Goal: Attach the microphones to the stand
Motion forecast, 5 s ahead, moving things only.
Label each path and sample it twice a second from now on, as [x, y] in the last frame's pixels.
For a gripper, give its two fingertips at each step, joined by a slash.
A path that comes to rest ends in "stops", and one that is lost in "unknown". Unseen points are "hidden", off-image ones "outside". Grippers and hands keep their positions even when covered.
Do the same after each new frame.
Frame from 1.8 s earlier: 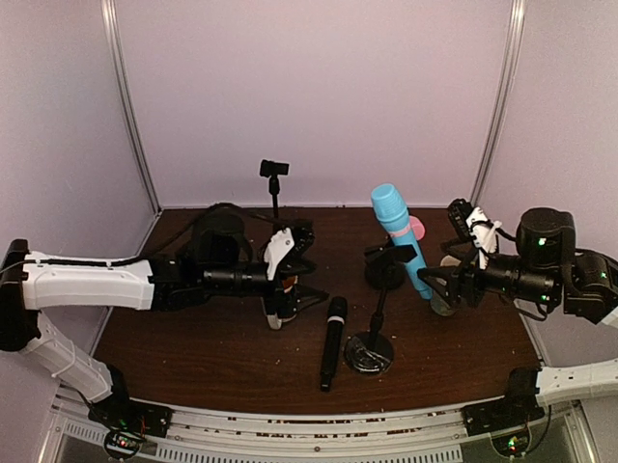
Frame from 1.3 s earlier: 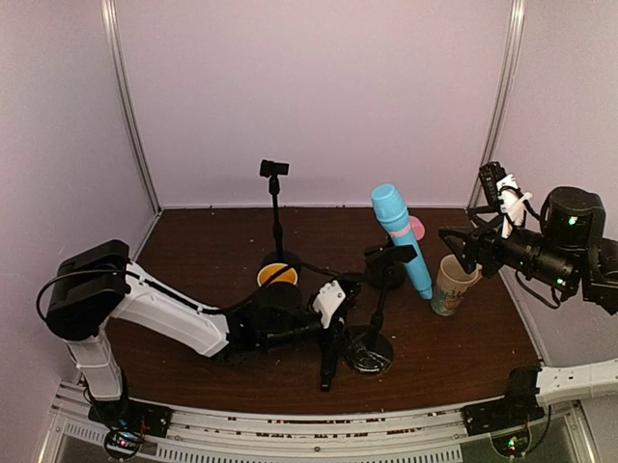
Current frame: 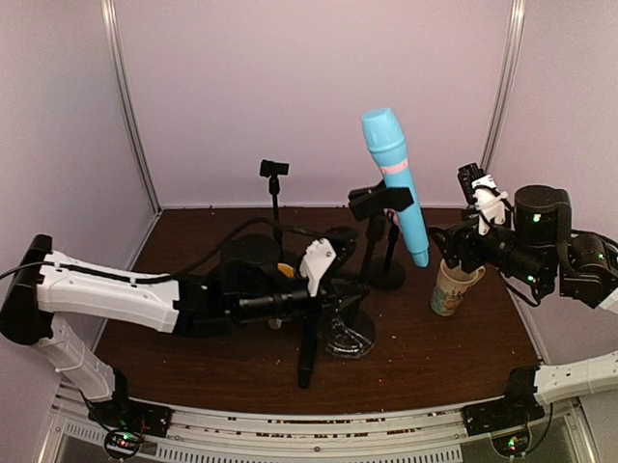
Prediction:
blue microphone: [394, 179] [250, 128] [208, 131] [209, 148] [208, 160] [205, 167] stops
black microphone stand with shiny base: [362, 280] [243, 227] [209, 218] [212, 224] [214, 232] [214, 237] stops
left gripper: [368, 294]/[364, 285] [251, 242]/[242, 236] [217, 228]/[206, 224] [219, 228]/[208, 225] [223, 235]/[211, 232] [230, 263]/[210, 254] [243, 256]/[219, 245] [269, 214]/[249, 208] [283, 195]/[267, 192] [286, 188]/[273, 186] [297, 188]/[284, 184]
right gripper: [430, 231]/[460, 216] [410, 240]/[437, 230] [396, 254]/[420, 248] [388, 268]/[410, 264] [387, 273]/[409, 268] [387, 275]/[410, 270] [387, 279]/[409, 274] [387, 283]/[410, 278] stops

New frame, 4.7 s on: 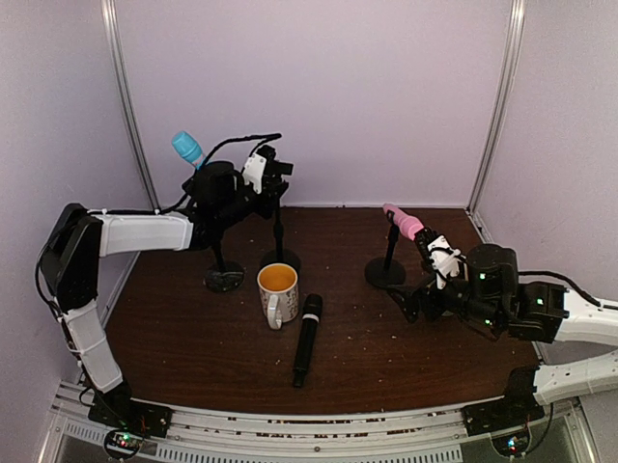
black microphone stand with matte base: [279, 224] [298, 230] [328, 244] [343, 266] [345, 294] [347, 307] [347, 307] [347, 304] [351, 298] [351, 285] [352, 287]
left gripper: [288, 186]/[275, 183] [308, 191]/[296, 187] [340, 203]/[331, 194] [352, 235]/[344, 217] [349, 282]/[340, 253] [330, 318]/[319, 286] [306, 327]/[299, 297] [303, 324]/[298, 295] [320, 327]/[309, 301] [337, 330]/[324, 308] [347, 332]/[336, 310]
right gripper: [386, 287]/[410, 283] [390, 287]/[413, 282] [396, 286]/[419, 280] [388, 299]/[411, 289] [371, 323]/[392, 304] [344, 335]/[362, 309] [332, 320]/[351, 303] [338, 317]/[348, 309] [341, 313]/[349, 305] [339, 306]/[348, 298] [340, 308]/[349, 299]

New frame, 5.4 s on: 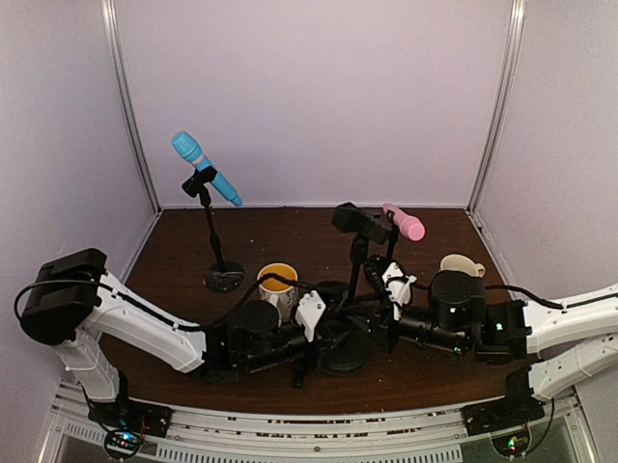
black microphone stand with matte base: [352, 289] [350, 287] [344, 285] [340, 281] [343, 281] [346, 283] [343, 289] [344, 294] [335, 328] [337, 332] [343, 338]
left gripper: [355, 333]/[346, 312] [350, 336]/[345, 319] [341, 330]/[336, 318] [335, 326]/[330, 316] [338, 330]/[333, 319] [340, 333]/[336, 323] [337, 343]/[334, 333] [337, 349]/[335, 338] [335, 351]/[333, 340] [338, 354]/[336, 344] [341, 361]/[340, 350]
right gripper: [341, 311]/[350, 300] [339, 313]/[345, 297] [331, 307]/[342, 292] [326, 303]/[338, 291] [327, 303]/[338, 293] [330, 304]/[341, 294] [331, 314]/[337, 302] [339, 322]/[345, 303] [364, 311]/[372, 289] [361, 326]/[369, 298] [345, 349]/[352, 319]

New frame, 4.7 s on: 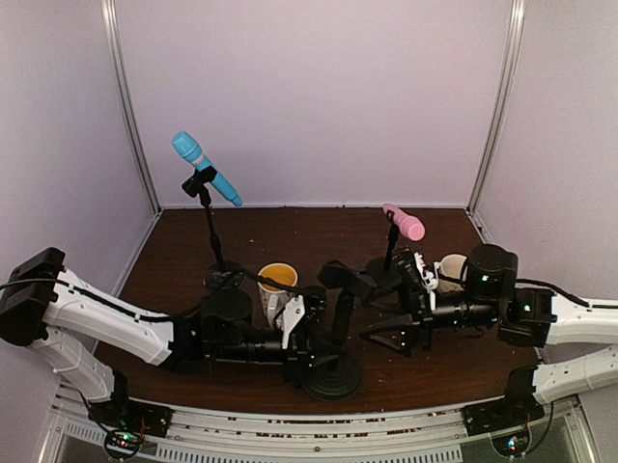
black microphone stand with matte base: [339, 333] [340, 331] [334, 318] [339, 325] [345, 326] [338, 309] [342, 321] [345, 324] [346, 329] [344, 344] [346, 344]
left gripper: [340, 355]/[338, 345] [339, 354]/[339, 344] [336, 341]/[335, 332] [339, 351]/[338, 341] [344, 354]/[343, 343] [343, 337]/[341, 328] [344, 349]/[343, 340] [344, 353]/[344, 343] [345, 359]/[345, 350] [343, 374]/[345, 367] [343, 376]/[346, 368]
right gripper: [359, 334]/[366, 303] [349, 359]/[355, 327] [359, 364]/[364, 328] [345, 348]/[356, 315] [338, 352]/[350, 320] [356, 366]/[365, 329] [349, 350]/[361, 316] [341, 347]/[353, 316] [350, 342]/[360, 312] [354, 338]/[365, 310] [345, 348]/[358, 322]

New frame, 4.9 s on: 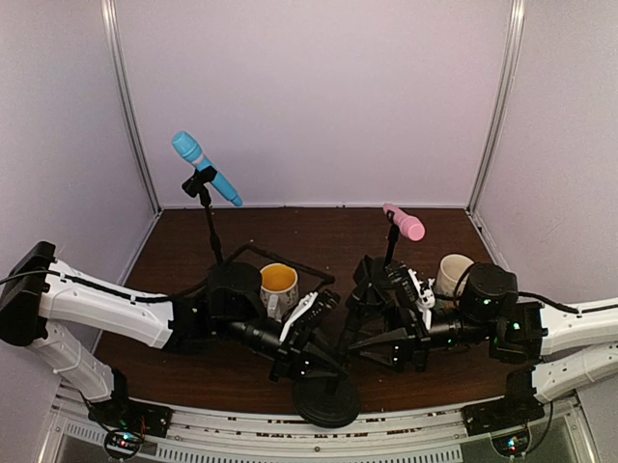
black microphone stand with matte base: [346, 344] [341, 332] [329, 318] [329, 341] [338, 348] [342, 346] [341, 332] [349, 321] [358, 309] [362, 305] [356, 316]
left gripper: [343, 376]/[346, 368] [339, 359]/[339, 351] [328, 339]/[325, 330] [325, 364]/[325, 355] [333, 372]/[334, 364] [338, 372]/[339, 363] [337, 357]/[336, 347] [321, 350]/[315, 342] [304, 345]/[291, 338] [294, 346]/[277, 338] [307, 358]/[292, 343]
right gripper: [347, 348]/[359, 322] [336, 334]/[351, 315] [338, 315]/[353, 298] [357, 331]/[366, 303] [341, 341]/[355, 314] [341, 342]/[354, 315] [335, 326]/[350, 312] [344, 319]/[356, 308] [354, 312]/[364, 303] [359, 310]/[367, 302] [348, 314]/[361, 308]

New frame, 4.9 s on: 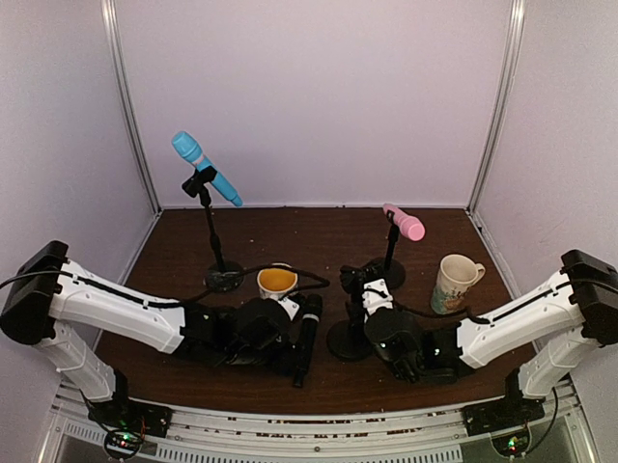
black microphone: [307, 339] [309, 339] [313, 340] [280, 328] [288, 296] [317, 304] [328, 306] [315, 328] [308, 340] [304, 339] [293, 313]
left gripper: [304, 360]/[289, 344] [317, 354]/[299, 341] [310, 357]/[297, 347] [272, 354]/[260, 345] [279, 337]/[270, 326] [300, 348]/[293, 334] [298, 358]/[294, 326] [303, 326]/[296, 282] [318, 347]/[315, 323] [315, 343]/[312, 327] [307, 308]/[297, 300]
right gripper: [350, 315]/[360, 309] [343, 311]/[364, 308] [348, 327]/[379, 316] [378, 324]/[404, 315] [330, 318]/[363, 300] [305, 321]/[330, 311] [303, 321]/[326, 314] [300, 348]/[316, 335] [297, 362]/[313, 344] [299, 368]/[317, 333] [309, 366]/[324, 332]

